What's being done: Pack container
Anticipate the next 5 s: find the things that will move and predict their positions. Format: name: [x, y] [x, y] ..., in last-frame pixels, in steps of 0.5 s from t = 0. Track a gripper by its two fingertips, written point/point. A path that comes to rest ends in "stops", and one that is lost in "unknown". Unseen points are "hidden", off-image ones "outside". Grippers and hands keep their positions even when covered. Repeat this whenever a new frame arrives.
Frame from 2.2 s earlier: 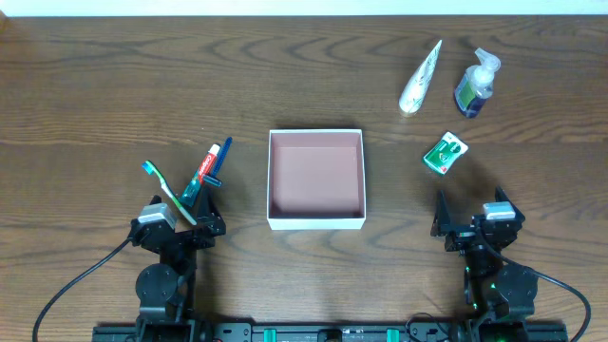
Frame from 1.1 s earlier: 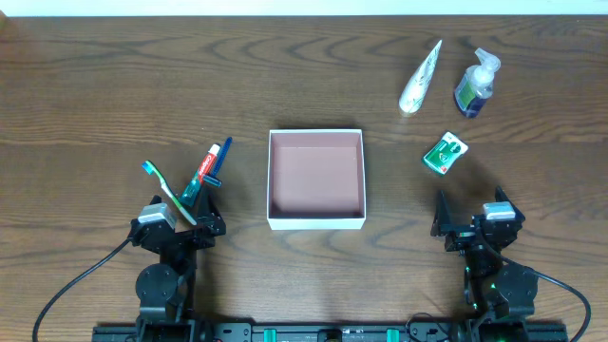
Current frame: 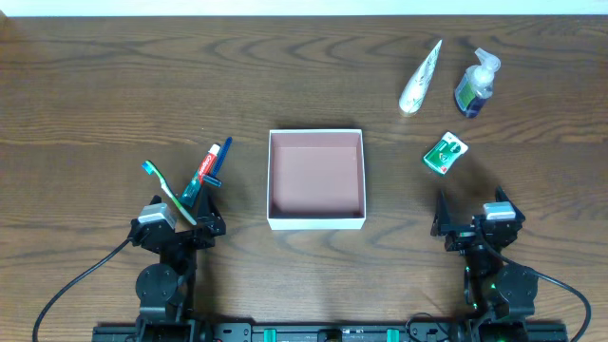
white cosmetic tube: [419, 81] [419, 81] [419, 81] [419, 81] [419, 81] [419, 81] [420, 81] [422, 82] [424, 79] [387, 86] [331, 117]
robot's right gripper: [442, 192]/[494, 188] [438, 193]/[490, 188] [430, 123]/[483, 116] [415, 88]/[464, 90] [420, 61]/[468, 77] [416, 57]/[462, 73] [417, 64]/[447, 75] [433, 67]/[434, 67] [436, 67]/[436, 67] [402, 64]/[402, 64] [329, 112]/[329, 112]

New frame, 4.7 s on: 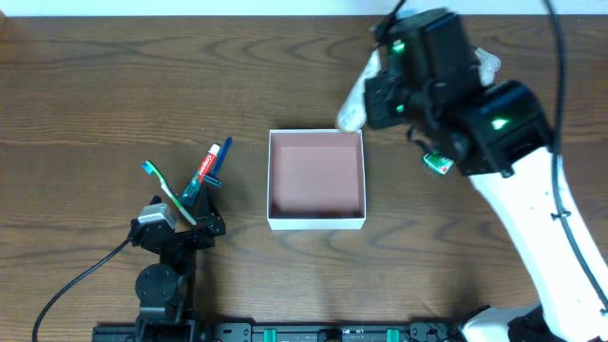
white cosmetic tube: [362, 92] [311, 133] hidden hidden hidden hidden hidden hidden [282, 136] stops
robot's right gripper: [370, 87]/[370, 87] [311, 126]/[311, 126] [292, 128]/[292, 128] [292, 121]/[292, 121] [285, 125]/[285, 125] [283, 123]/[283, 123] [283, 124]/[283, 124] [269, 124]/[295, 123] [324, 56]/[376, 57] [468, 35]/[525, 41] [463, 55]/[511, 57]

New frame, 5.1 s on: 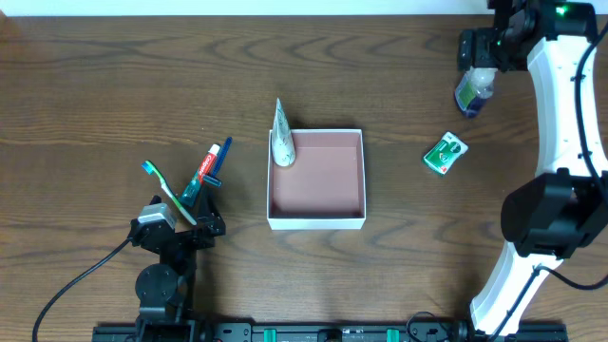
clear pump bottle with blue liquid: [476, 85] [476, 85] [470, 86] [470, 91] [425, 71] [362, 104] [329, 128] [312, 139] [307, 141] stops
robot's right gripper: [461, 57]/[508, 58] [458, 63]/[501, 58] [464, 68]/[480, 65] [468, 66]/[475, 65] [421, 41]/[428, 38] [355, 71]/[363, 68] [307, 110]/[314, 106] [302, 118]/[309, 115] [300, 120]/[307, 118] [299, 122]/[306, 119] [296, 126]/[302, 122]

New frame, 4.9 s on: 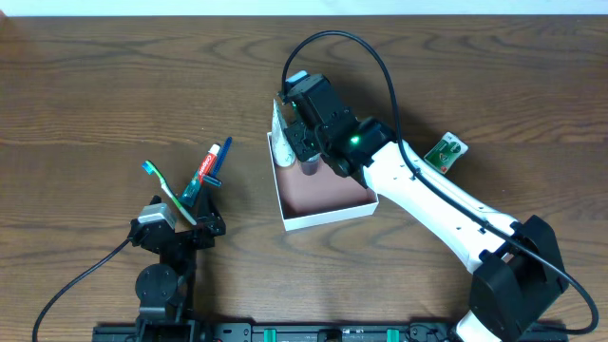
robot's right gripper: [296, 125]/[303, 122] [296, 132]/[302, 128] [293, 132]/[303, 125] [291, 133]/[305, 124] [287, 134]/[308, 120] [298, 109]/[327, 94] [356, 123]/[391, 114] [421, 133]/[468, 152] [443, 148]/[476, 179] [437, 135]/[465, 166] [435, 131]/[462, 162]

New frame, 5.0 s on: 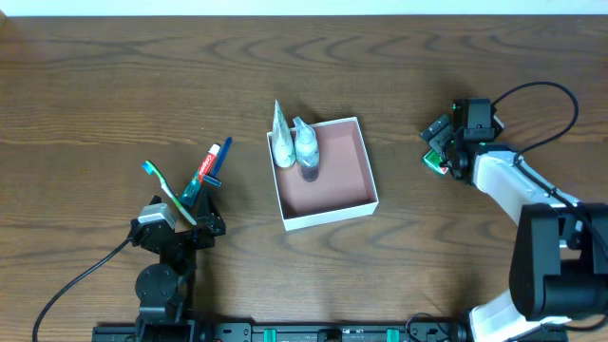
green wrapped soap bar: [445, 153] [445, 154] [447, 163] [441, 161] [403, 165] [356, 171] [322, 176] [307, 180] [307, 183] [304, 192] [301, 193]
robot's right gripper: [435, 131]/[462, 162] [442, 140]/[462, 164] [446, 154]/[460, 171] [435, 153]/[449, 164] [428, 123]/[443, 130] [347, 164]/[364, 162] [302, 176]/[319, 171] [296, 177]/[313, 173] [296, 180]/[314, 177] [295, 189]/[313, 187] [295, 189]/[313, 187]

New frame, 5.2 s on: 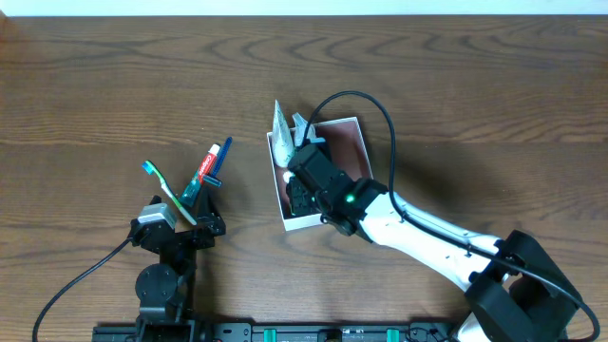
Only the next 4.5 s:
robot's left gripper: [159, 198]/[207, 192] [159, 198]/[207, 192] [159, 198]/[207, 192] [159, 198]/[207, 192] [159, 198]/[207, 192] [159, 198]/[207, 192] [159, 198]/[207, 192] [159, 198]/[207, 192] [159, 198]/[207, 192] [177, 200]/[224, 199]
robot's right gripper: [291, 190]/[308, 187] [288, 191]/[305, 188] [286, 194]/[303, 191] [284, 193]/[305, 190] [284, 193]/[306, 190] [287, 188]/[311, 184] [320, 174]/[354, 170] [432, 145]/[479, 168] [517, 157]/[548, 198] [517, 165]/[547, 206]

